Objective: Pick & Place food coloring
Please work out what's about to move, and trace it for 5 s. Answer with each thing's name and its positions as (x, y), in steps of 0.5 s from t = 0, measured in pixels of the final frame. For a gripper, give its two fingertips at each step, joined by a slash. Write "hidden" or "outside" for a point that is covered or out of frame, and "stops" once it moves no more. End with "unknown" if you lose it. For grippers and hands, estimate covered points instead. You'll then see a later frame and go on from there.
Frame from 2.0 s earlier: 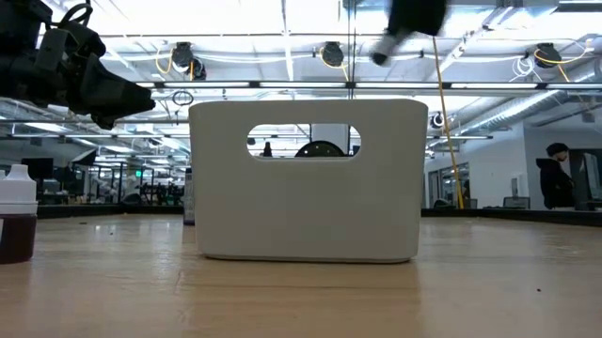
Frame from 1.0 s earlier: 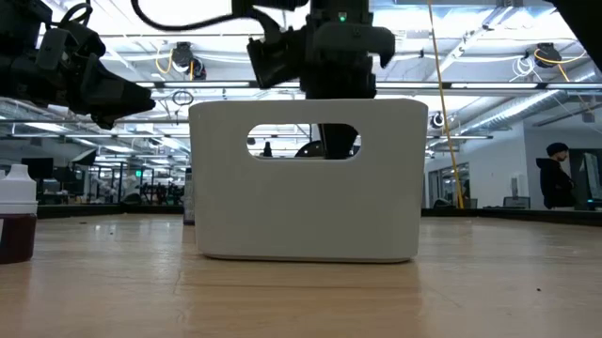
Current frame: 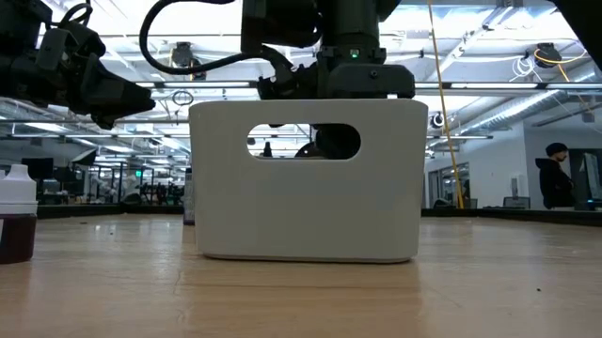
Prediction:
robot's left gripper: (158, 101)/(153, 93) (158, 102)/(153, 93) (158, 101)/(153, 93) (158, 101)/(153, 93) (158, 101)/(153, 92) (159, 96)/(154, 86) (159, 92)/(154, 80) (158, 85)/(156, 66) (90, 92)/(81, 74) (10, 149)/outside outside
robot's right gripper: (363, 211)/(359, 210) (359, 172)/(355, 176) (417, 62)/(413, 67) (465, 109)/(462, 113) (461, 94)/(452, 101) (459, 102)/(453, 107) stops

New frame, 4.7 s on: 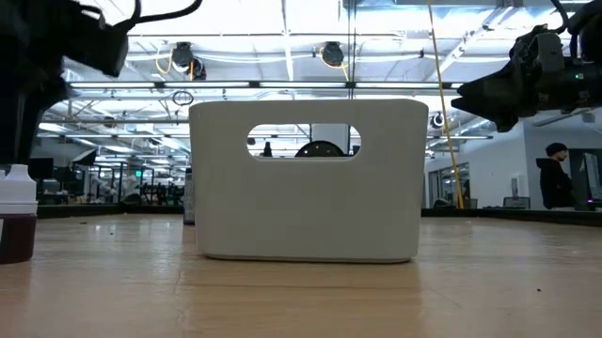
white-labeled food coloring bottle: hidden hidden hidden hidden hidden hidden hidden hidden hidden (184, 91) (255, 91)
robot's left gripper: (16, 170)/(0, 168) (1, 188)/outside outside outside outside (0, 214)/outside (0, 214)/outside outside (47, 176)/(42, 174) (204, 69)/(203, 62) (266, 143)/(263, 140)

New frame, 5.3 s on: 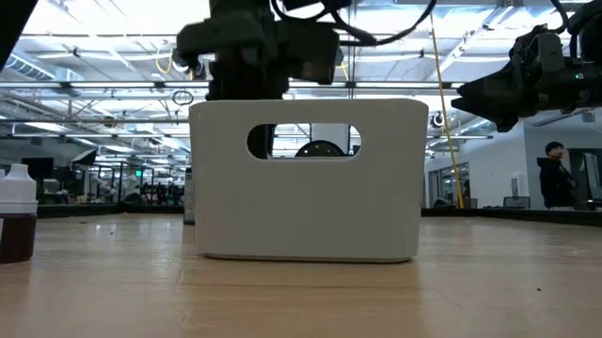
robot's left gripper: (264, 177)/(261, 176) (253, 199)/(250, 199) (255, 198)/(253, 196) (261, 198)/(256, 195) (266, 175)/(261, 169) (166, 99)/(159, 85) (69, 138)/(35, 121) (51, 178)/(15, 169) (54, 194)/(18, 185) (34, 227)/outside (21, 228)/outside

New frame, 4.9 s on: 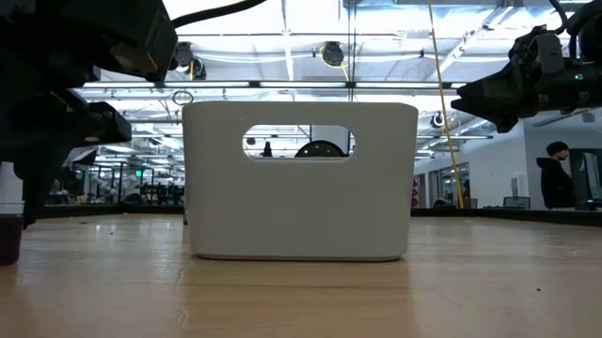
white plastic basket: (299, 180) (299, 180) (299, 180) (299, 180) (299, 180) (299, 180) (299, 180) (296, 180) (293, 180) (290, 181) (286, 181)
red food coloring bottle: (4, 216) (2, 216) (5, 216) (155, 137) (248, 101) (258, 127) (267, 153) hidden hidden hidden hidden
robot's left gripper: (23, 228)/outside (21, 228)/outside (18, 225)/outside (145, 130)/(134, 125) (257, 120)/(252, 118) (263, 156)/(259, 155) (270, 158)/(267, 158) (269, 189)/(266, 189) (268, 198)/(265, 197) (278, 196)/(272, 194) (273, 170)/(267, 164)

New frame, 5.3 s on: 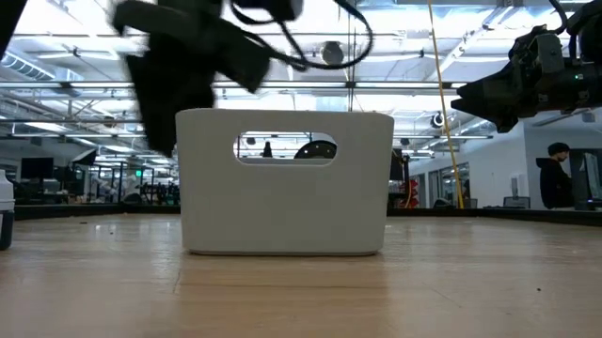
blue food coloring bottle: (2, 212) (2, 212) (2, 212) (2, 212) (2, 212) (3, 211) (114, 154) (225, 98) (245, 135) (242, 157) (239, 157)
robot's left gripper: (170, 159)/(155, 152) (76, 131)/(18, 120) (6, 181)/outside (11, 206)/outside (17, 206)/outside (1, 209)/outside (69, 166)/(55, 166) (227, 94)/(222, 92) (239, 149)/(234, 148) (245, 152)/(240, 151) (223, 147)/(217, 144)

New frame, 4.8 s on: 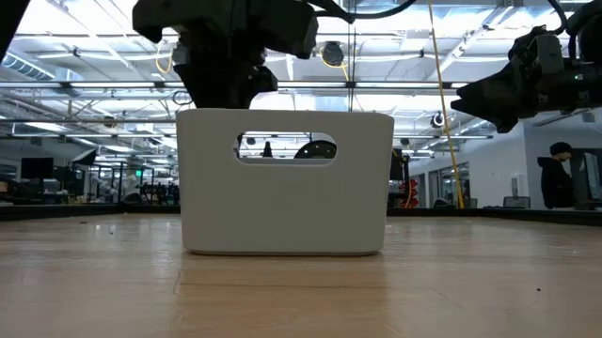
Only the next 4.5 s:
robot's left gripper: (231, 150)/(225, 149) (242, 156)/(235, 153) (239, 203)/(232, 203) (242, 203)/(231, 204) (255, 165)/(236, 157) (145, 57)/(96, 4) (13, 79)/outside outside outside outside

